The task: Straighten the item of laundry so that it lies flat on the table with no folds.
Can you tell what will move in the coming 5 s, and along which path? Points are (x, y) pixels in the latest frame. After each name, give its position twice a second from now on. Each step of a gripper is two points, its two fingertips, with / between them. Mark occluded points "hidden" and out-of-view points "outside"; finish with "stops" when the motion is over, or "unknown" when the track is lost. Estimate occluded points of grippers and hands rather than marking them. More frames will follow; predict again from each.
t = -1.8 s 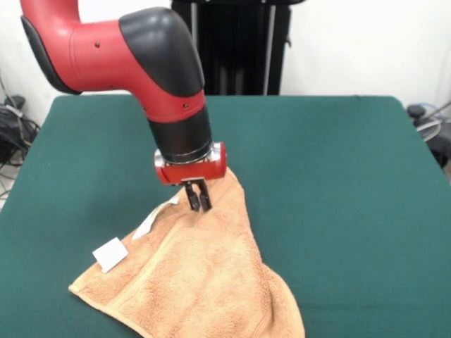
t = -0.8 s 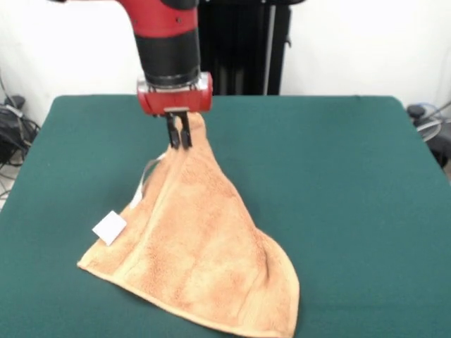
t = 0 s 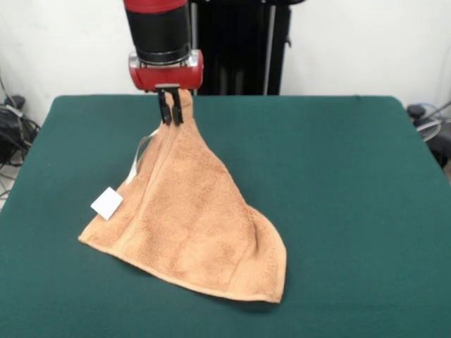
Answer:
orange towel: (192, 215) (197, 189) (231, 165) (248, 156) (263, 140) (279, 132) (285, 154) (287, 175) (282, 198) (268, 205) (230, 198)
gripper: (175, 124)/(175, 124) (206, 97)/(206, 97) (262, 79)/(262, 79) (296, 76)/(296, 76) (299, 60)/(299, 60) (297, 21)/(297, 21) (317, 22)/(317, 22) (327, 36)/(327, 36) (276, 104)/(276, 104) (246, 113)/(246, 113) (188, 103)/(188, 103)

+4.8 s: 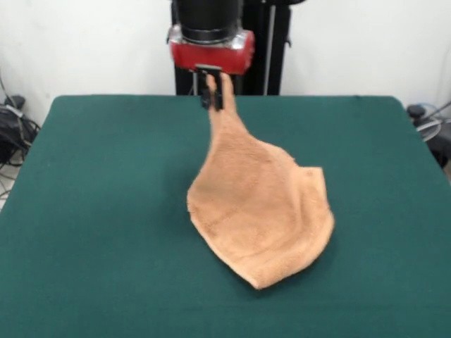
orange towel: (255, 201) (193, 192) (158, 209) (158, 213) stops
gripper: (219, 109)/(219, 109) (150, 95)/(150, 95) (134, 92)/(106, 86) (135, 93)/(106, 87) (150, 94)/(120, 89) (172, 95)/(143, 91) (193, 104)/(164, 101) (220, 123)/(192, 122) (238, 145)/(211, 144) (244, 153)/(219, 153) (244, 155)/(219, 155)

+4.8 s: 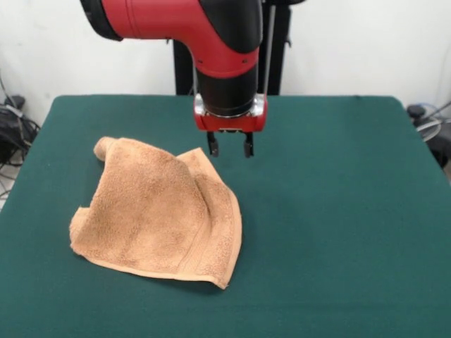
gripper: (245, 155)/(220, 155) (240, 162)/(215, 162) (240, 172)/(215, 172) (253, 195)/(228, 196) (257, 208)/(232, 209) (258, 208)/(233, 210) (261, 211)/(233, 212) (261, 203)/(231, 204) (259, 205)/(231, 207) (244, 214)/(217, 215) (238, 223)/(213, 223)

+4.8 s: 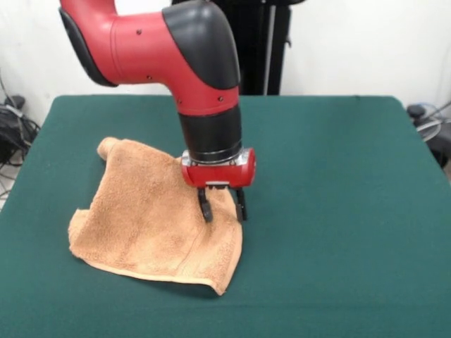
orange towel: (157, 218) (157, 218) (155, 218) (154, 218) (156, 215) (179, 192) (225, 180) (246, 181) (263, 194) stops
gripper: (240, 219)/(214, 219) (238, 223)/(213, 223) (236, 224)/(213, 224) (222, 226)/(222, 226) (228, 206)/(228, 206) (241, 149)/(241, 149) (288, 123)/(288, 123) (318, 114)/(309, 116) (332, 111)/(303, 116) (332, 111)/(303, 115) (309, 105)/(280, 108)

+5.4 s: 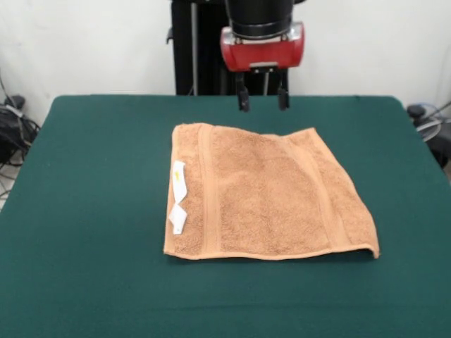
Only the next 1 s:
gripper: (280, 108)/(252, 110) (253, 93)/(222, 94) (209, 69)/(176, 68)

